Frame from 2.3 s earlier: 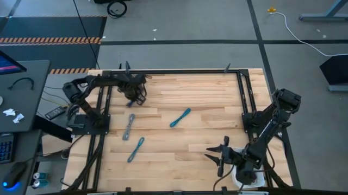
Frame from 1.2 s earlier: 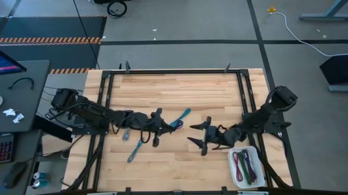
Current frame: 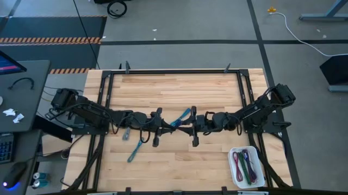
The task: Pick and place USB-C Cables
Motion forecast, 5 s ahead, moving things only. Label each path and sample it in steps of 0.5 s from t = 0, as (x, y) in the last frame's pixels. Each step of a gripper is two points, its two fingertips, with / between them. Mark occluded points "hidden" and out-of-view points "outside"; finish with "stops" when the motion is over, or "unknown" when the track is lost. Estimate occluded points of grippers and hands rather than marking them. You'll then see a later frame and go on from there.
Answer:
purple coiled cable: (176, 125) (188, 134) (219, 159) (235, 166) (244, 166) stops
robot's left gripper: (175, 128)/(175, 129) (172, 127)/(172, 133) (168, 127)/(169, 134) (168, 125)/(169, 131) (168, 125)/(169, 131) (168, 125)/(169, 131) (168, 125)/(169, 131) (168, 125)/(169, 131) (170, 125)/(170, 131) (143, 114)/(147, 118) (119, 121)/(126, 127)
robot's right gripper: (175, 128)/(175, 124) (184, 130)/(184, 129) (221, 158)/(221, 158) (237, 163)/(237, 163) (244, 161)/(245, 161) (241, 158)/(242, 158) (245, 160)/(247, 160) (244, 164)/(249, 161) (214, 157)/(215, 151) (191, 148)/(193, 142) (190, 149)/(192, 142)

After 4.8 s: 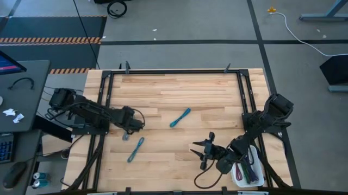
gray coiled cable: (129, 127) (129, 127) (130, 128) (147, 127) (169, 131) (171, 135) (175, 134) (193, 144) (226, 161) (240, 162) (240, 165)
robot's left gripper: (120, 118)/(126, 123) (119, 118)/(126, 122) (129, 125)/(135, 129) (142, 128)/(142, 129) (170, 132)/(170, 133) (173, 135)/(173, 137) (173, 135)/(173, 137) (172, 132)/(171, 140) stops
robot's right gripper: (190, 149)/(192, 142) (190, 149)/(192, 142) (190, 149)/(192, 142) (202, 161)/(203, 154) (199, 152)/(200, 146) (175, 140)/(177, 129) (168, 134)/(169, 127) (190, 136)/(191, 134) (221, 155)/(221, 154) (234, 156)/(235, 156) (235, 159)/(236, 158)

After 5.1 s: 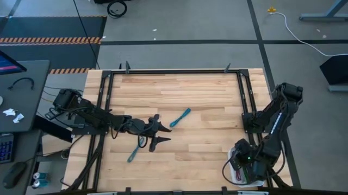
light teal coiled cable: (136, 150) (136, 150) (136, 150) (136, 150) (136, 150) (136, 150) (140, 148) (169, 141) (175, 141) (176, 141) (186, 144)
robot's left gripper: (172, 132)/(171, 139) (172, 132)/(171, 139) (172, 132)/(171, 139) (167, 131)/(167, 137) (130, 143)/(133, 148) (131, 145)/(138, 152) (137, 145)/(139, 148) (169, 142)/(169, 143) (179, 142)/(178, 143) (179, 141)/(178, 143) (179, 139)/(178, 144)
robot's right gripper: (235, 159)/(236, 158) (235, 161)/(238, 159) (235, 161)/(239, 157) (208, 158)/(209, 151) (189, 146)/(191, 139) (188, 148)/(190, 140) (194, 155)/(195, 148) (202, 156)/(203, 149) (187, 150)/(187, 142) (169, 149)/(171, 136) (176, 140)/(176, 139)

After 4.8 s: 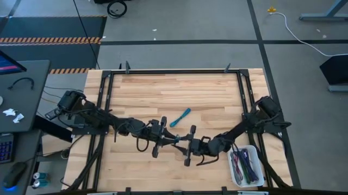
light teal coiled cable: (177, 140) (201, 150) (233, 157) (243, 167) (239, 165) (238, 165) (237, 165) (237, 165) (237, 166) hidden (237, 166)
robot's left gripper: (179, 140)/(178, 142) (179, 136)/(177, 146) (178, 136)/(177, 145) (177, 137)/(176, 145) (177, 137)/(176, 145) (177, 137)/(176, 144) (177, 137)/(176, 145) (177, 137)/(176, 144) (178, 134)/(178, 142) (176, 121)/(178, 127) (177, 118)/(180, 125)
robot's right gripper: (170, 145)/(172, 138) (194, 150)/(194, 149) (231, 163)/(231, 163) (244, 172)/(245, 172) (244, 171)/(245, 171) (242, 169)/(244, 169) (237, 169)/(239, 169) (239, 170)/(243, 168) (217, 162)/(219, 156) (199, 149)/(202, 143) (194, 147)/(197, 141)

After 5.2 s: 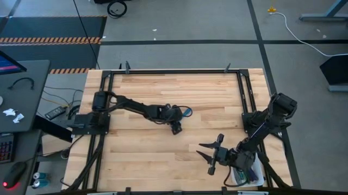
blue-teal coiled cable: (180, 118) (183, 120) (186, 122) (181, 122) (171, 122) (173, 126) (181, 130) (204, 144) (231, 160) (243, 167) (244, 168)
robot's left gripper: (177, 117)/(180, 125) (176, 120)/(176, 121) (182, 121)/(183, 122) (181, 121)/(182, 122) (170, 125)/(169, 126) (171, 127)/(170, 129) (171, 125)/(170, 129) (169, 126)/(168, 133) (169, 124)/(169, 130) stops
robot's right gripper: (196, 150)/(198, 144) (198, 154)/(200, 147) (196, 150)/(199, 144) (196, 154)/(197, 148) (188, 139)/(190, 132) (175, 131)/(177, 119) (172, 124)/(173, 121) (207, 148)/(207, 147) (244, 161)/(245, 160) (243, 165)/(244, 164) (237, 163)/(240, 161)

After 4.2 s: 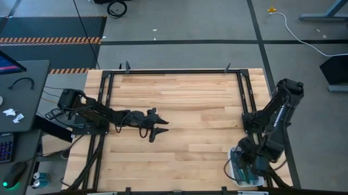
robot's left gripper: (169, 124)/(169, 130) (169, 124)/(169, 130) (169, 124)/(169, 130) (170, 123)/(170, 129) (169, 123)/(170, 129) (170, 115)/(171, 121) (149, 92)/(150, 97) (143, 101)/(143, 104) (138, 104)/(138, 104) (134, 100)/(134, 100) (134, 102)/(134, 102)
robot's right gripper: (245, 160)/(246, 160) (242, 164)/(244, 164) (230, 160)/(232, 157) (206, 123)/(207, 120) (220, 111)/(220, 111) (218, 114)/(218, 114) (216, 111)/(216, 110) (216, 111)/(216, 110) (216, 111)/(216, 110) (218, 107)/(218, 106) (217, 106)/(217, 105)

